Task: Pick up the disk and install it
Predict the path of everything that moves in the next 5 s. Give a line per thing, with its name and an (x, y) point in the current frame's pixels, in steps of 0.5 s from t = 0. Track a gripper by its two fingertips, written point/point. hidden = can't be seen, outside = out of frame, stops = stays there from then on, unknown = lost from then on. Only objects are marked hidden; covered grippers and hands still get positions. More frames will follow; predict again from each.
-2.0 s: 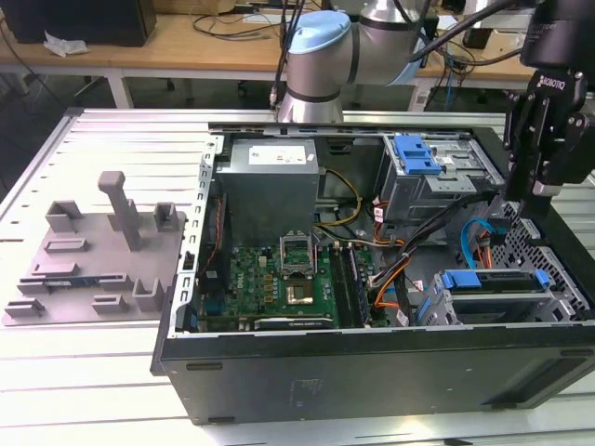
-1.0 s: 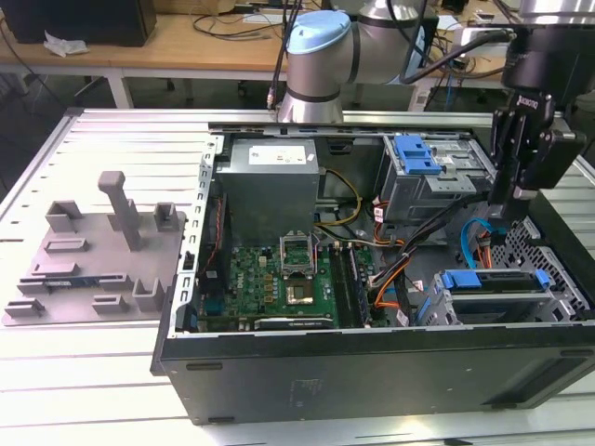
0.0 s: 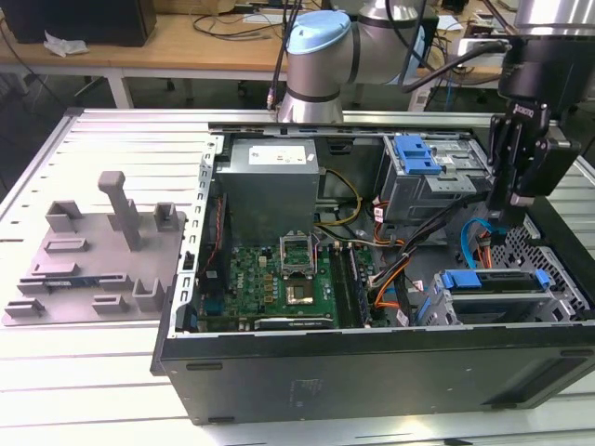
gripper: (499, 210)/(512, 224) (498, 213)/(510, 226) (497, 215)/(509, 228) (497, 219)/(507, 229) (497, 218)/(506, 228) (497, 218)/(506, 227) (497, 220)/(507, 228) (497, 218)/(506, 226) (497, 220)/(506, 227) stops

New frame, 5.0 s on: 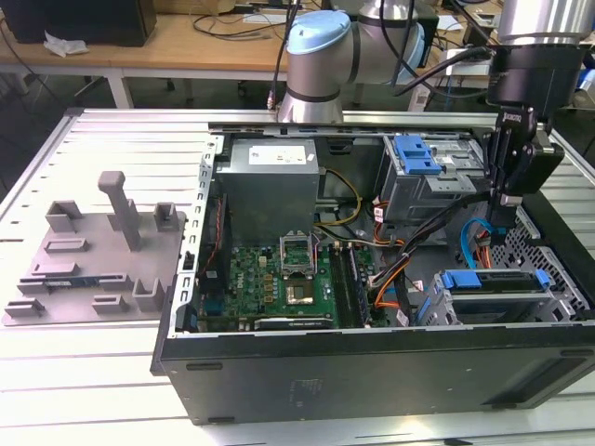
gripper: (500, 223)/(503, 225) (503, 225)/(505, 227) (509, 234)/(512, 236) (514, 243)/(517, 246) (517, 248)/(520, 251) (519, 247)/(522, 251) (520, 249)/(523, 252) (517, 249)/(520, 253) (513, 245)/(516, 249) (511, 242)/(514, 246) (519, 246)/(522, 250)

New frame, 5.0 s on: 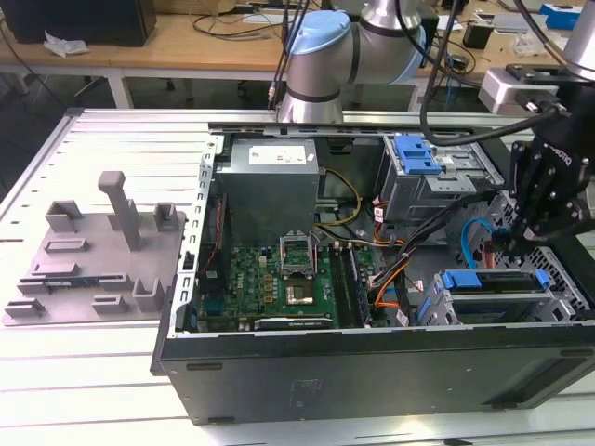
gripper: (519, 246)/(522, 250) (522, 247)/(524, 251) (520, 246)/(523, 251) (523, 251)/(526, 256) (527, 257)/(531, 262) stops

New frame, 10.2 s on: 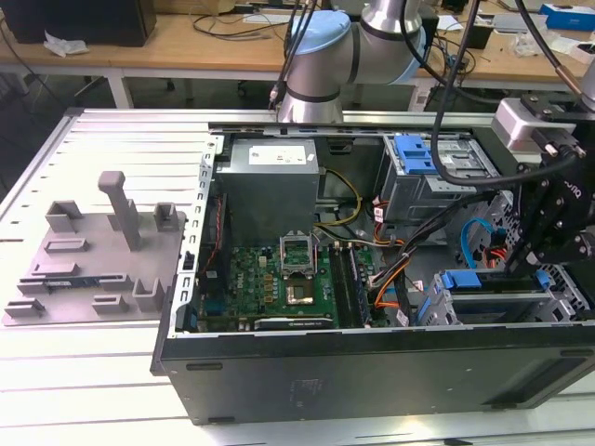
gripper: (519, 266)/(522, 271) (519, 268)/(522, 273) (518, 269)/(521, 274) (516, 270)/(519, 275) (515, 263)/(521, 274) (525, 250)/(532, 261) (536, 237)/(543, 247) (539, 232)/(547, 243) stops

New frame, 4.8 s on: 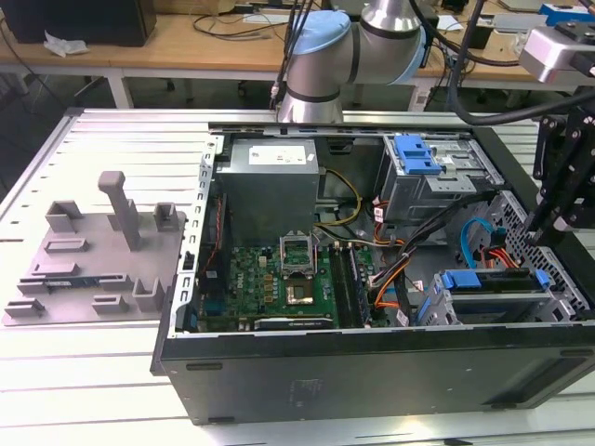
gripper: (541, 230)/(548, 241) (533, 223)/(540, 233) (524, 218)/(531, 228) (521, 213)/(534, 231) (511, 216)/(523, 234) (504, 220)/(516, 238) (501, 225)/(512, 243) (501, 235)/(504, 240) (502, 236)/(504, 240) (505, 243)/(508, 247) (510, 252)/(512, 257)

